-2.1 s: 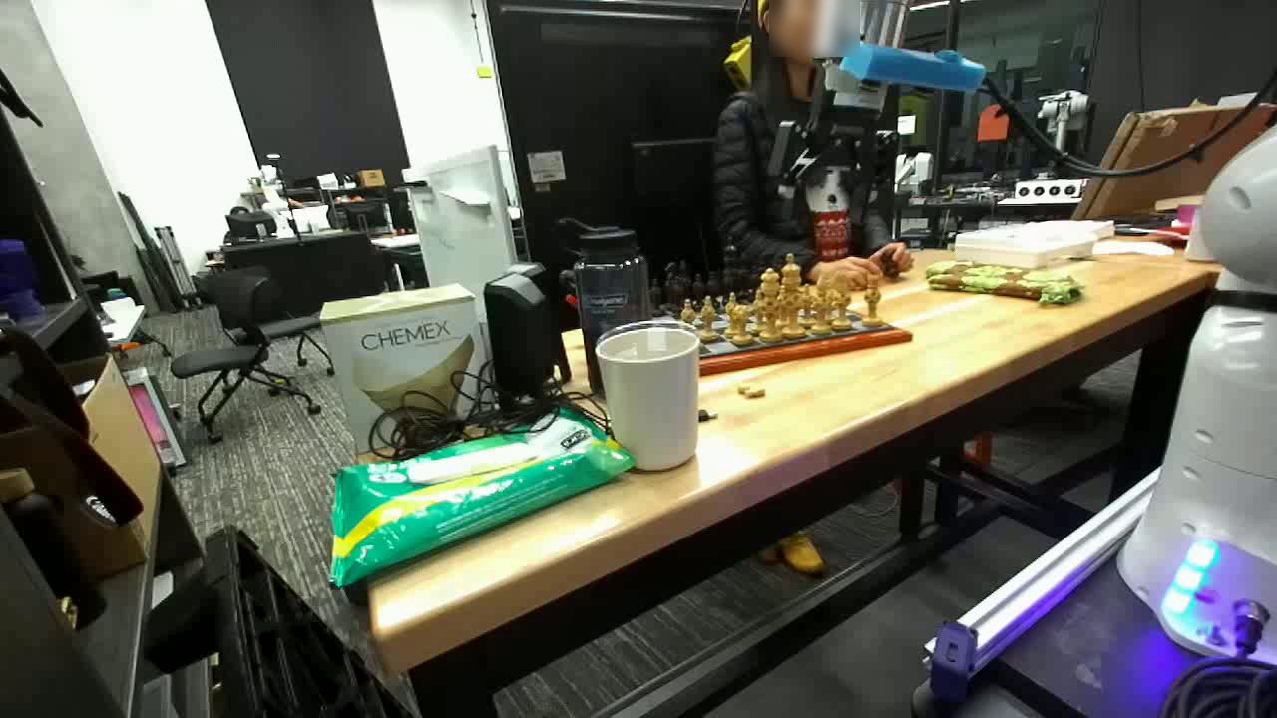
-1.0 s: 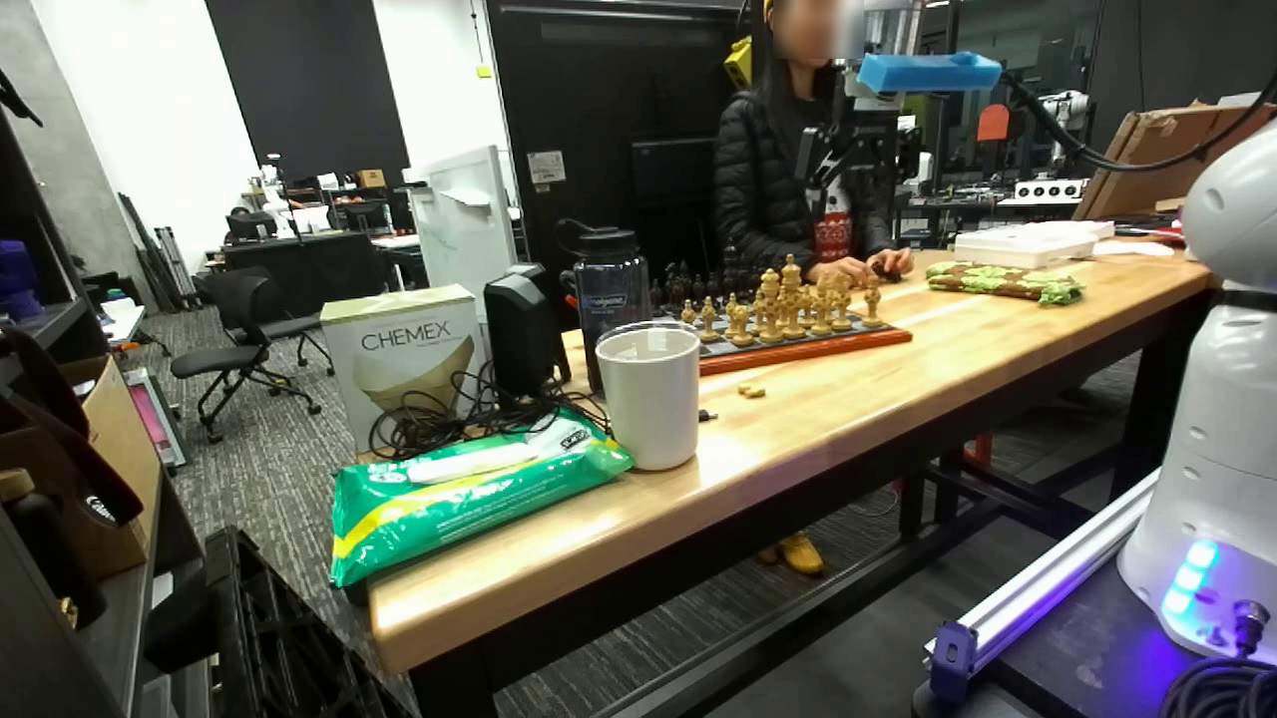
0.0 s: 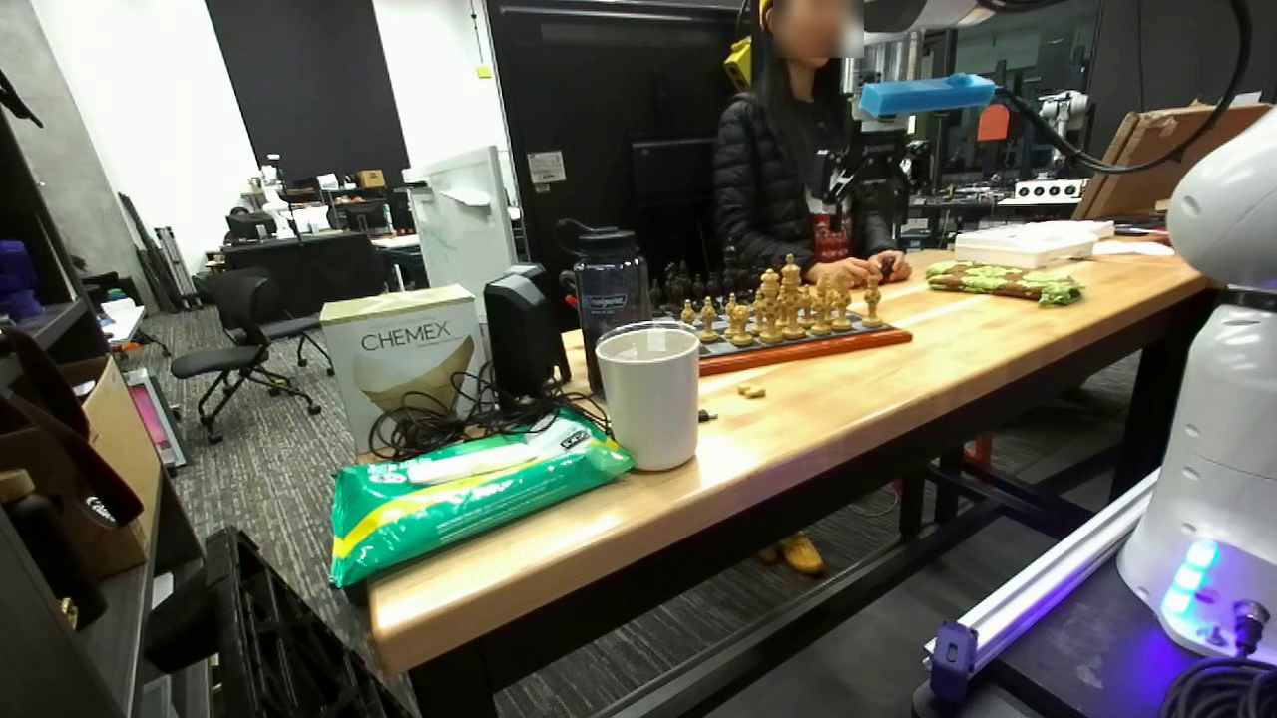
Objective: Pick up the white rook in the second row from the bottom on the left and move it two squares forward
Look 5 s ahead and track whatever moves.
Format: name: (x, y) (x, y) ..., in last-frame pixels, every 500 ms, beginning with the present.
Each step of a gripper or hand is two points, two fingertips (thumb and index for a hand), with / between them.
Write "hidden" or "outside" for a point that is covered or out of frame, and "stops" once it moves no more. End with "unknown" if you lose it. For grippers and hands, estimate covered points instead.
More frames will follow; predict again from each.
hand on the left: (870, 269)/(880, 279) (870, 269)/(880, 279) (869, 268)/(879, 279) (865, 266)/(876, 277) (874, 252)/(886, 266) (887, 235)/(899, 253) (900, 218)/(912, 239) (907, 200)/(923, 215) (913, 182)/(934, 189) (918, 165)/(944, 164) (919, 151)/(945, 143)
hand on the right: (878, 263)/(888, 277) (878, 263)/(888, 277) (878, 262)/(888, 274) (878, 258)/(890, 267) (889, 243)/(897, 255) (904, 225)/(906, 242) (918, 208)/(915, 229) (941, 189)/(948, 209) (966, 169)/(985, 187) (990, 151)/(1019, 166) (988, 140)/(1014, 140)
gripper: (895, 228)/(837, 236) (890, 232)/(833, 240) (883, 248)/(829, 255) (900, 248)/(845, 254) (906, 248)/(850, 254) (885, 253)/(833, 258) (864, 268)/(813, 271) (863, 279)/(813, 281) (866, 285)/(816, 288) (870, 291)/(820, 293) (860, 301)/(830, 303)

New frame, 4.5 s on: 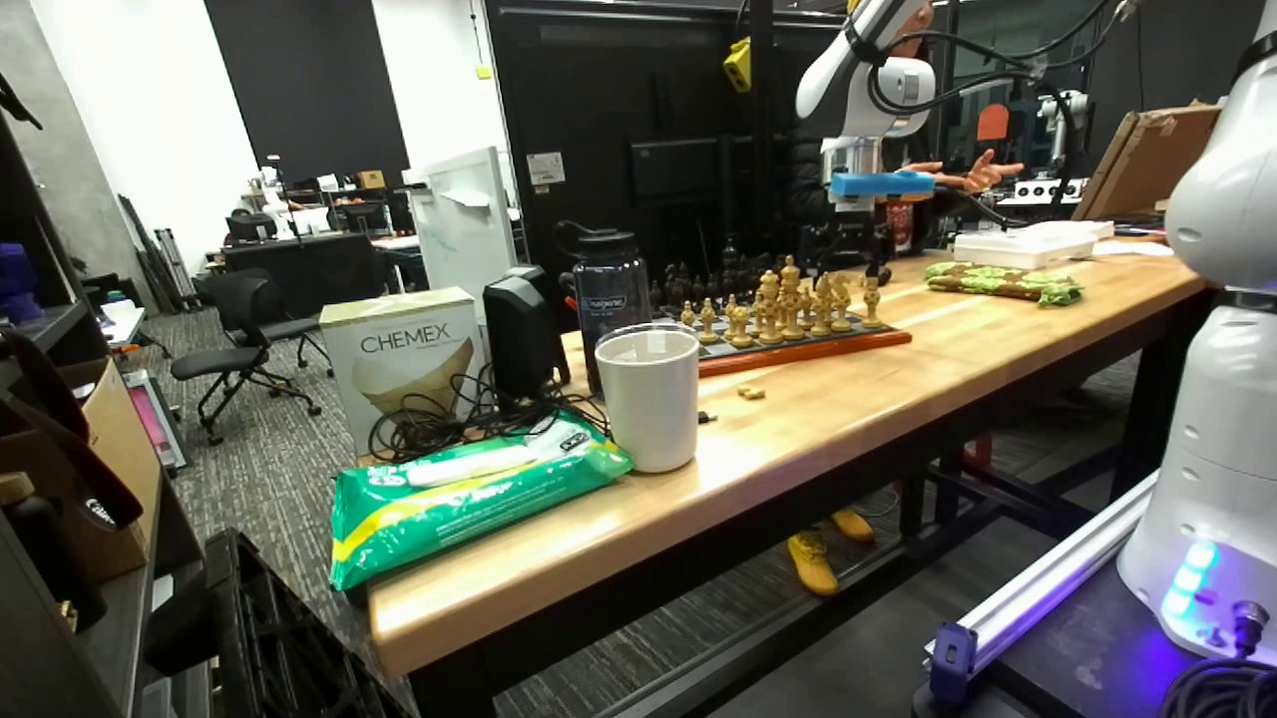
white wooden rook: (836, 293) (837, 292) (837, 292) (834, 287) (817, 269) (812, 262) (810, 271) (806, 282) (806, 293) stops
hand on the left: (918, 166)/(944, 166) (919, 152)/(945, 145) (919, 138)/(945, 124) (916, 124)/(945, 109) (903, 114)/(940, 117) (902, 122)/(933, 122) (910, 130)/(946, 129) (923, 160)/(951, 170) (903, 214)/(921, 227) (883, 262)/(891, 279) (865, 257)/(873, 274)
hand on the right: (990, 152)/(1020, 168) (988, 141)/(1015, 142) (987, 130)/(1010, 116) (985, 125)/(1003, 100) (981, 139)/(993, 119) (980, 144)/(992, 124) (982, 144)/(996, 124) outside outside (894, 244)/(900, 257) (896, 247)/(904, 259)
gripper: (870, 291)/(820, 293) (861, 301)/(829, 302) (852, 305)/(838, 305) (842, 300)/(829, 301) (822, 271)/(810, 273) (823, 264)/(811, 267) (820, 269)/(809, 273) (815, 277)/(805, 281) (814, 286)/(804, 290) stops

